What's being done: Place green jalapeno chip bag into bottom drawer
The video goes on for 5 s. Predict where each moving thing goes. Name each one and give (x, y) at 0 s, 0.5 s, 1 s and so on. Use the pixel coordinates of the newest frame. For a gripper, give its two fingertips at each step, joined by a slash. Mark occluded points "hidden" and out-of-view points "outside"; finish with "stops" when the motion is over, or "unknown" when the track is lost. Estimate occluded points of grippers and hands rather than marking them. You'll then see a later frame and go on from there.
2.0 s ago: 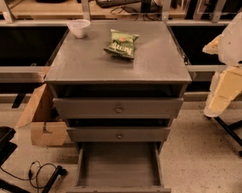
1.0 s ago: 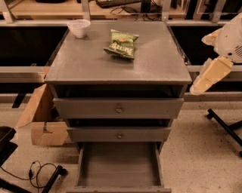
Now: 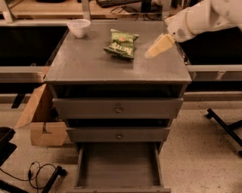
green jalapeno chip bag: (122, 44) (122, 44) (122, 44) (122, 44) (121, 45) (120, 45) (120, 44) (125, 38) (140, 28) (146, 23) (151, 44)
robot gripper: (147, 56)/(165, 20) (142, 56)/(159, 21) (129, 55)/(145, 24) (114, 55)/(128, 27) (111, 53)/(121, 32) (111, 49)/(117, 35) (112, 46)/(116, 36) (119, 35)/(120, 29) (135, 18)/(135, 15) (141, 10)/(142, 6) (145, 30)/(145, 23)

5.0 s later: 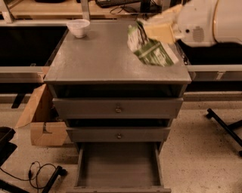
green jalapeno chip bag: (151, 44) (150, 68) (150, 92) (145, 115) (133, 138) (120, 160) (110, 172) (104, 172) (104, 169) (106, 165) (108, 162)
robot gripper: (145, 30)/(145, 23) (145, 55)/(145, 49) (145, 80)/(145, 74) (141, 105)/(141, 100) (129, 129)/(129, 124) (117, 153)/(117, 149) (107, 165)/(108, 162) (102, 165)/(103, 162) (102, 163)/(103, 160) (105, 159)/(106, 157) (108, 156)/(109, 153)

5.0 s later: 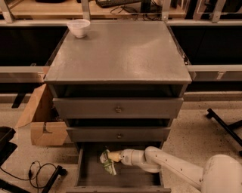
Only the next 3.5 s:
green jalapeno chip bag: (108, 162) (113, 157) (112, 158) (109, 162) stops
robot gripper: (108, 156)/(109, 153) (112, 151)/(113, 149) (112, 150)/(116, 147) (109, 151)/(118, 145) (109, 154)/(122, 147) (113, 163)/(128, 152) (122, 176)/(137, 164) (129, 183)/(148, 170)

